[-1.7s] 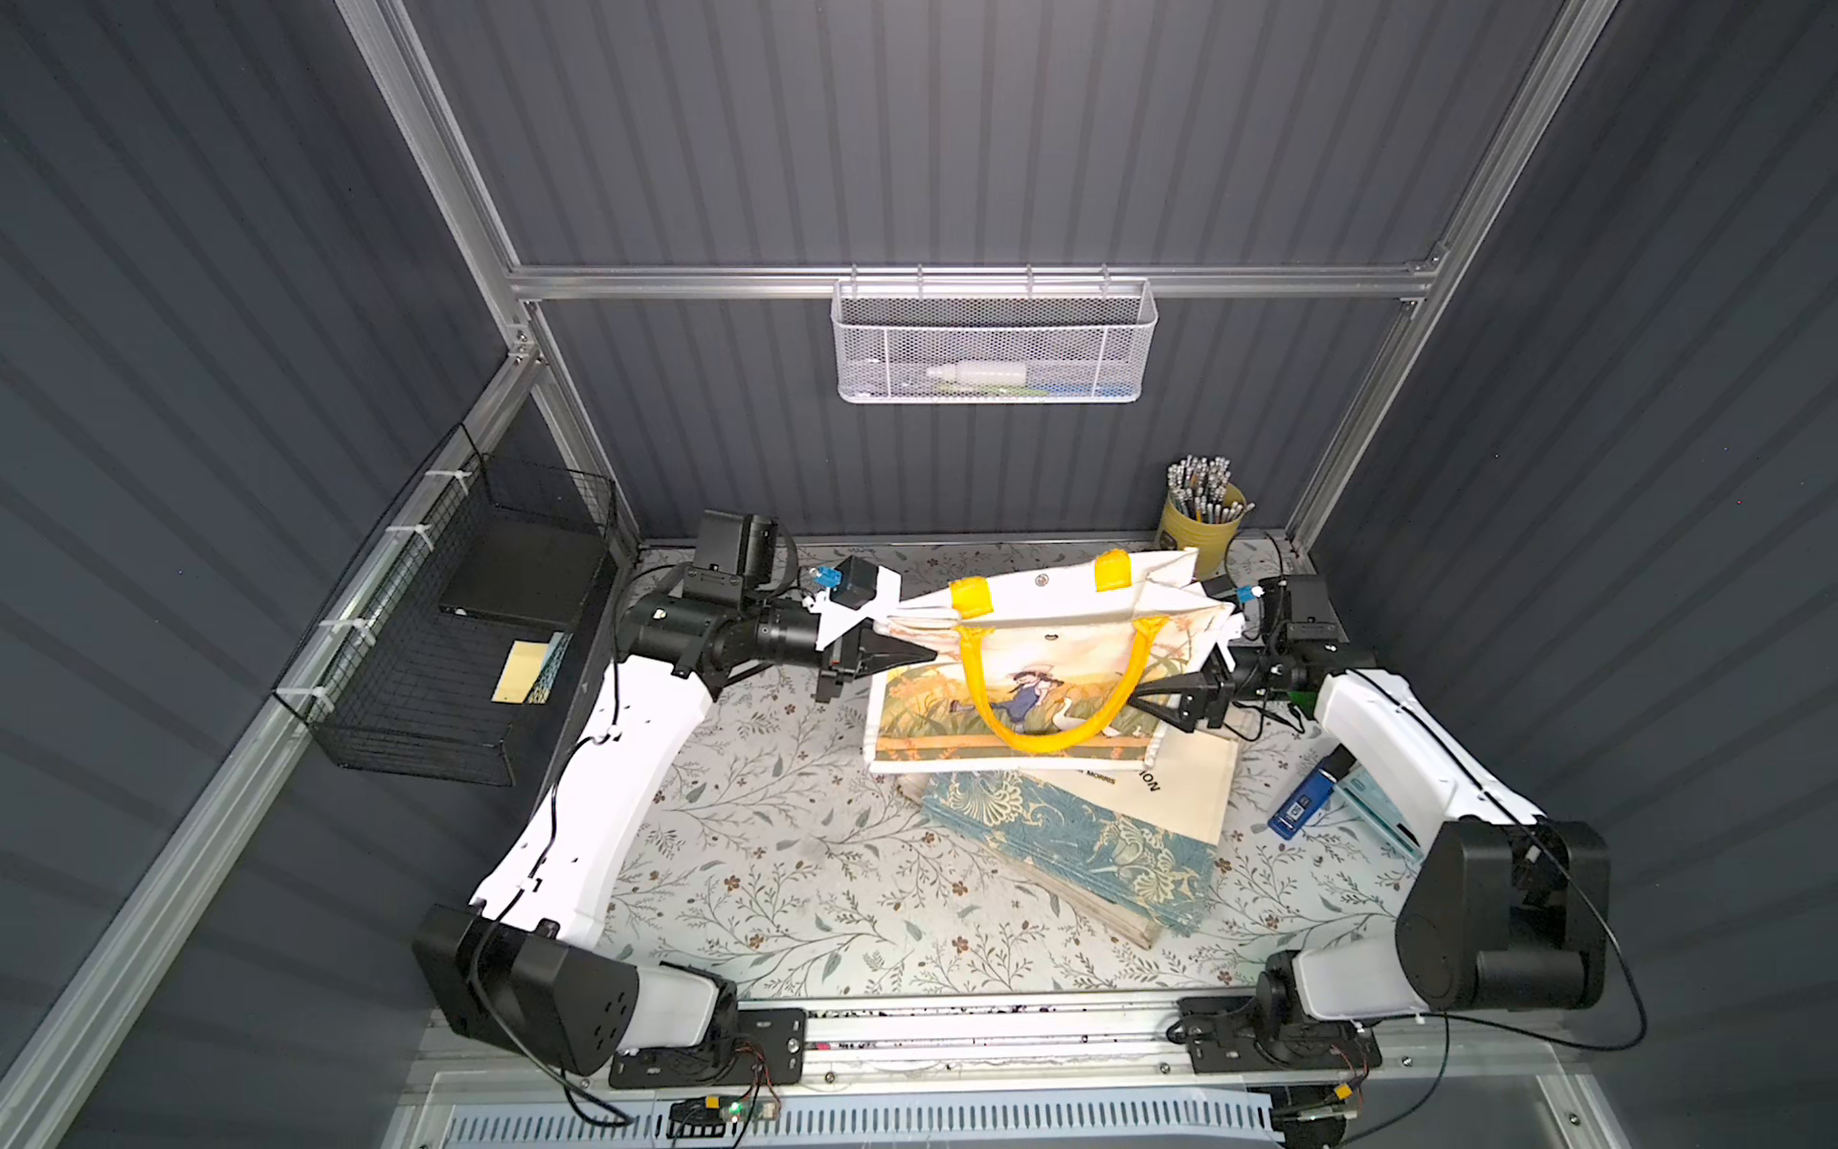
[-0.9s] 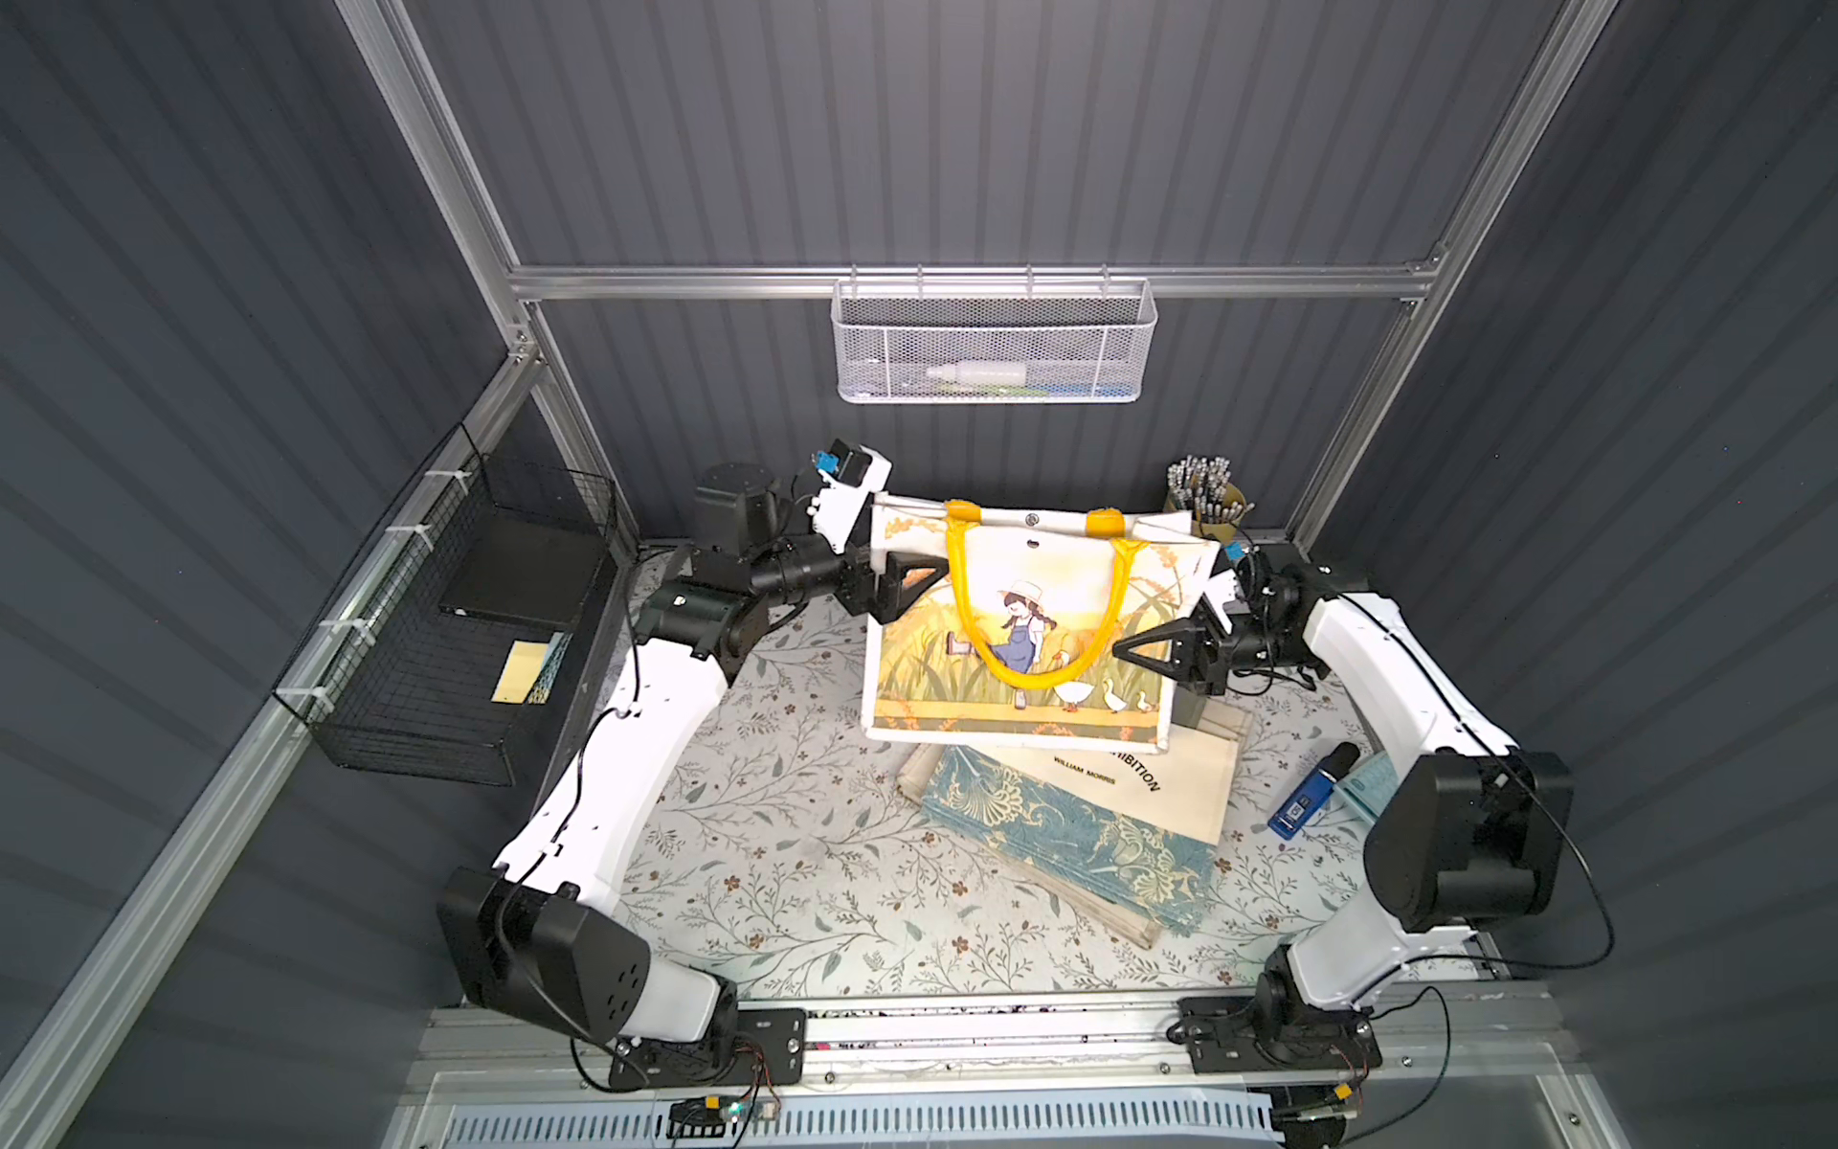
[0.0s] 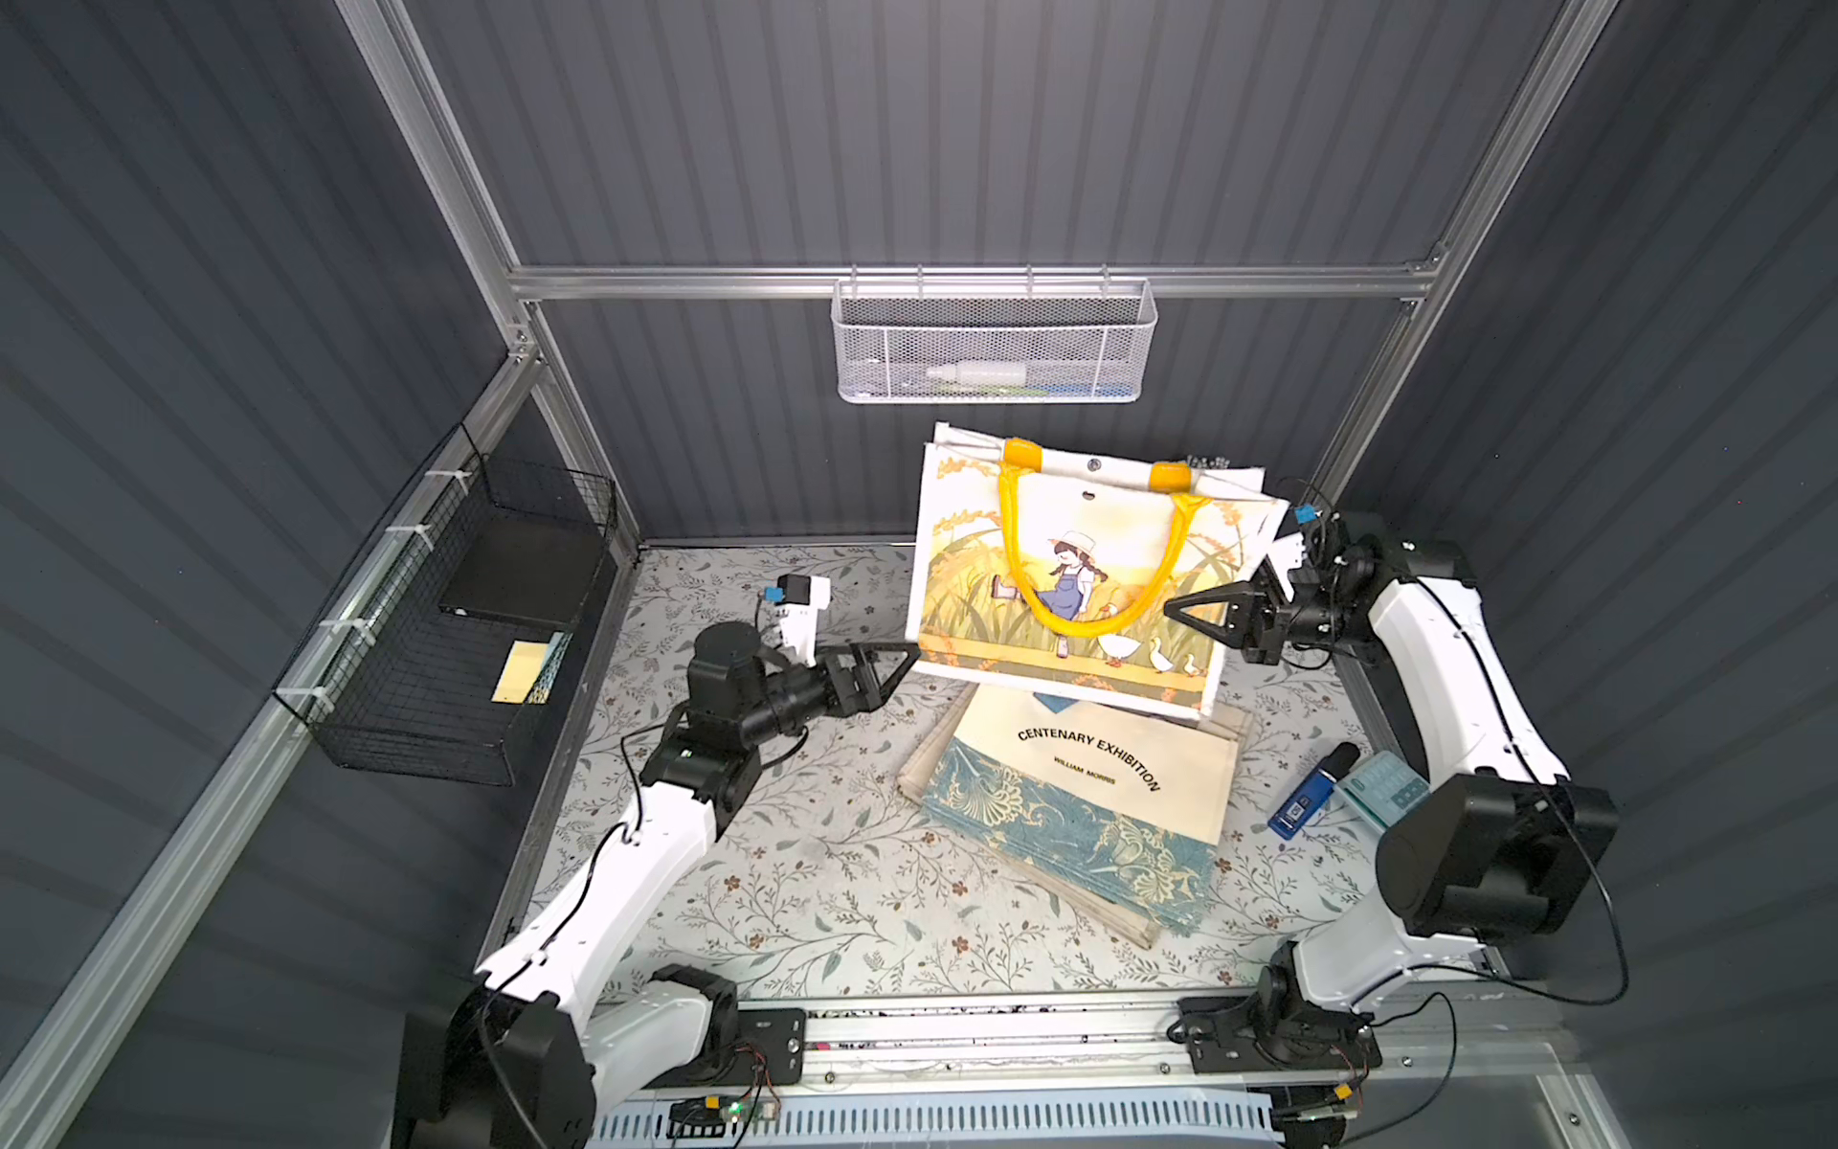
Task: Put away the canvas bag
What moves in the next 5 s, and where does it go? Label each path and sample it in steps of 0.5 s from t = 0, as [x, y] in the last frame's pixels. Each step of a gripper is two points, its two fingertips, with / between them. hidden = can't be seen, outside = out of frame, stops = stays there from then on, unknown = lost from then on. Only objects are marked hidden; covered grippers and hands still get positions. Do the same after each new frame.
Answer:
illustrated canvas bag with yellow handles: [1086, 572] [1092, 568] [1094, 566] [1094, 559] [1097, 557] [1081, 573] [1037, 620] [1039, 626] [1042, 624] [1047, 614] [1050, 610]
robot's left gripper: [879, 653]/[918, 650] [906, 656]/[934, 651] [944, 612]/[951, 614] [945, 630]/[954, 632] [933, 637]/[942, 632] [949, 621]/[952, 621] [923, 688]/[925, 688] [898, 688]/[921, 701] [867, 659]/[913, 683] [891, 691]/[907, 685] [928, 693]/[933, 691]
robot's right gripper: [1164, 607]/[1164, 605] [1170, 601]/[1169, 598] [1170, 600]/[1169, 598] [1171, 588]/[1170, 587] [1173, 590]/[1173, 590] [1156, 596]/[1156, 596] [1116, 644]/[1115, 645] [1117, 642]/[1116, 643] [1122, 637]/[1121, 637] stops

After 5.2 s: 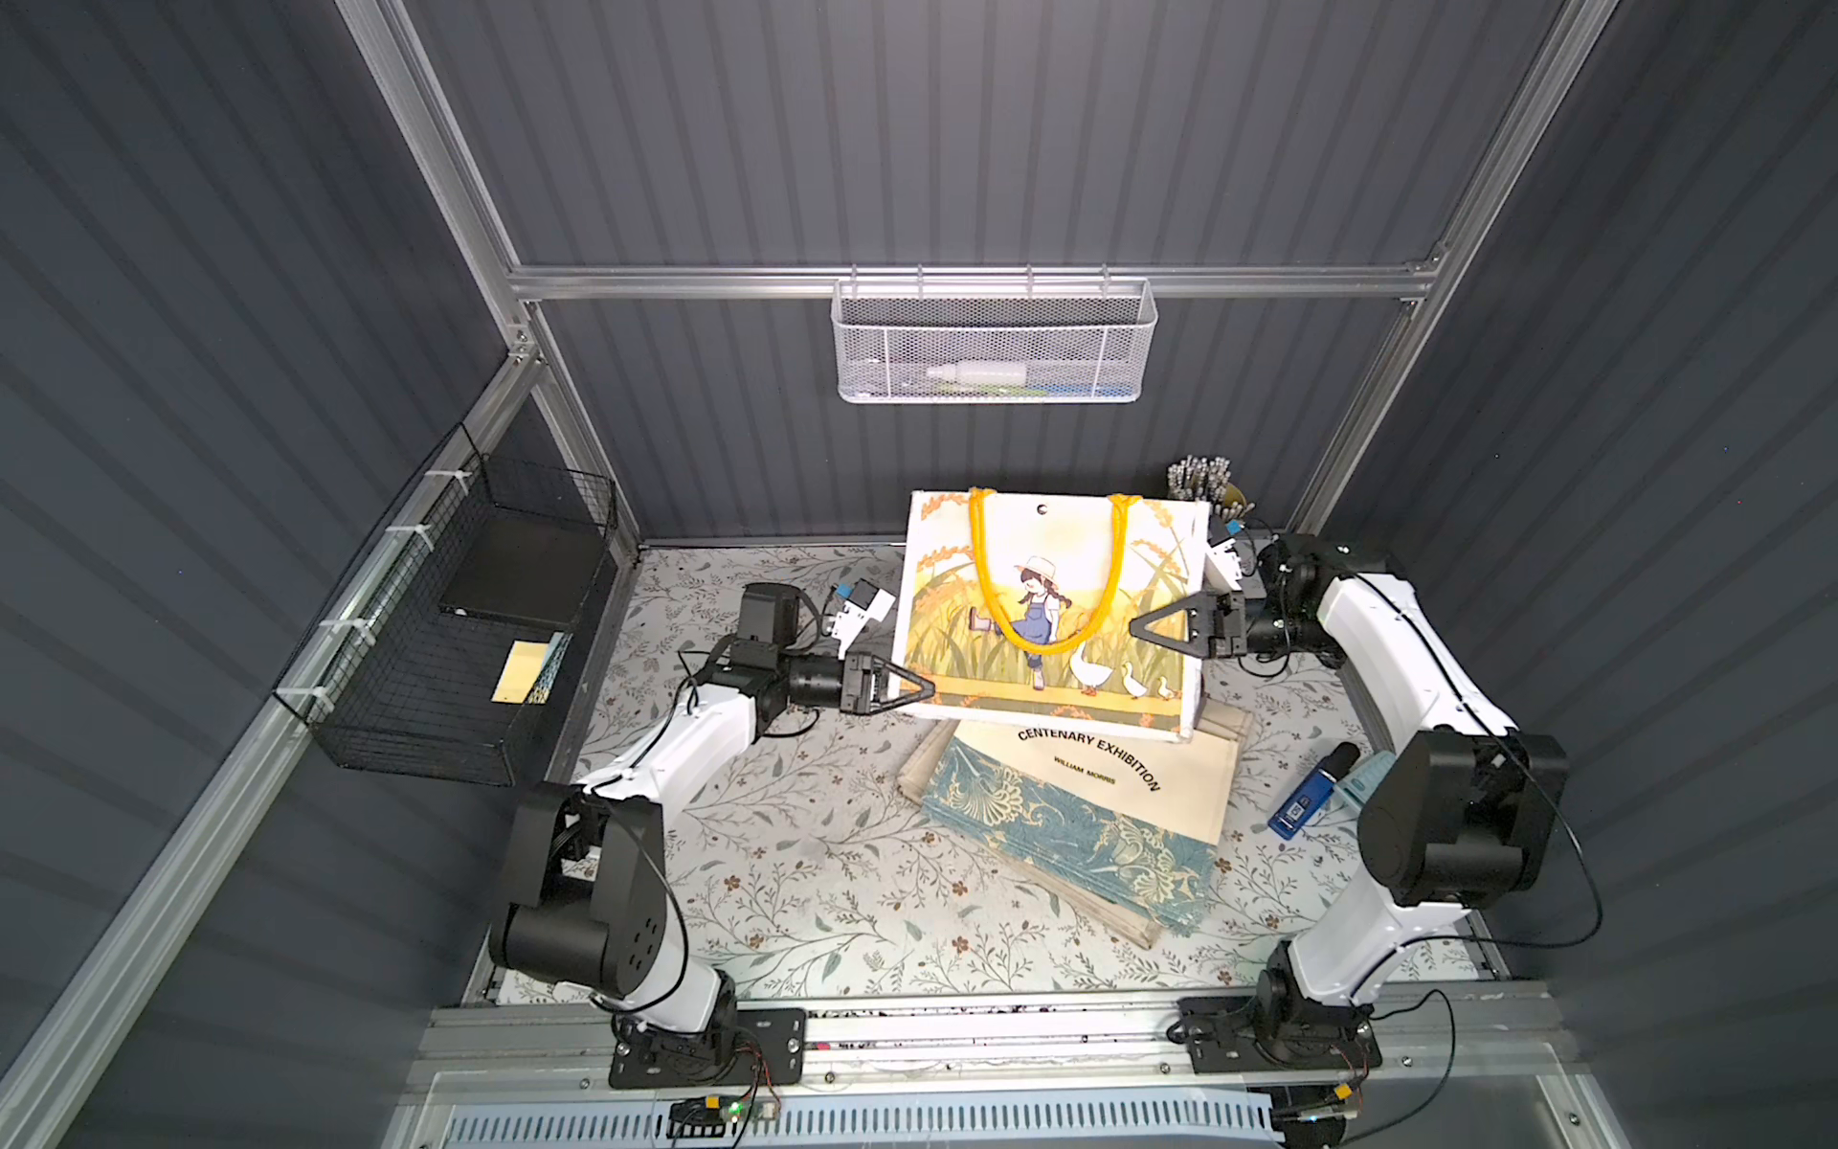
illustrated canvas bag with yellow handles: [1051, 609] [1068, 632] [1086, 689] [1094, 730] [1100, 744] stops
robot's left gripper: [933, 692]/[934, 692] [940, 684]/[941, 684] [968, 709]/[969, 708] [965, 755]/[967, 754] [968, 768]/[970, 767] [959, 785]/[961, 784] [948, 770]/[965, 766] [907, 690]/[956, 708] [707, 759]/[781, 758] [708, 753]/[780, 748] [721, 737]/[790, 733]
robot's right gripper: [1129, 628]/[1128, 629] [1143, 673]/[1142, 674] [1158, 732]/[1157, 732] [1160, 753]/[1160, 755] [1169, 763]/[1174, 768] [1213, 746]/[1225, 756] [1247, 703]/[1266, 715] [1253, 682]/[1316, 711] [1199, 691]/[1267, 703] [1184, 683]/[1254, 686] [1184, 682]/[1254, 685]

